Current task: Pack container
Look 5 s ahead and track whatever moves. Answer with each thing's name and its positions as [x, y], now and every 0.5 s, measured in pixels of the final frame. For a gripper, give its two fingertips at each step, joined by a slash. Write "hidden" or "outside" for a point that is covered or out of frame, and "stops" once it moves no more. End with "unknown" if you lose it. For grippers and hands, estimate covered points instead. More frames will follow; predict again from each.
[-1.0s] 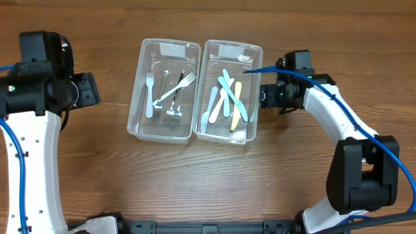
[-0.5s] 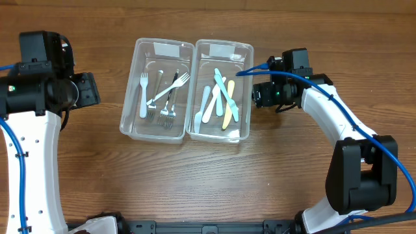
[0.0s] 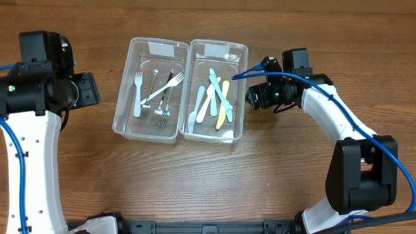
robot's left gripper: [66, 98]/[92, 92] [57, 69]/[85, 64] [54, 69]/[97, 67] [55, 104]/[102, 102] [54, 142]/[102, 138] [59, 157]/[105, 154] [61, 165]/[106, 161] stops
robot's right gripper: [246, 99]/[266, 92] [259, 72]/[289, 68] [289, 56]/[322, 57] [324, 73]/[363, 81] [297, 140]/[334, 143] [297, 140]/[334, 144] [304, 141]/[340, 146] [305, 128]/[340, 130] [299, 125]/[333, 127] [295, 127]/[328, 130] [295, 127]/[328, 130]

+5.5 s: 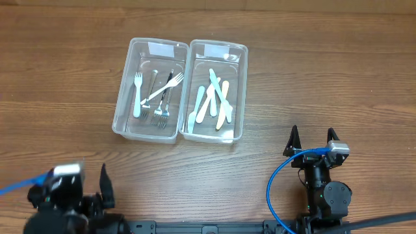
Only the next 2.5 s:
robot's left gripper: [57, 170]/[104, 166] [86, 137]/[126, 139] [101, 127]/[138, 132] stops

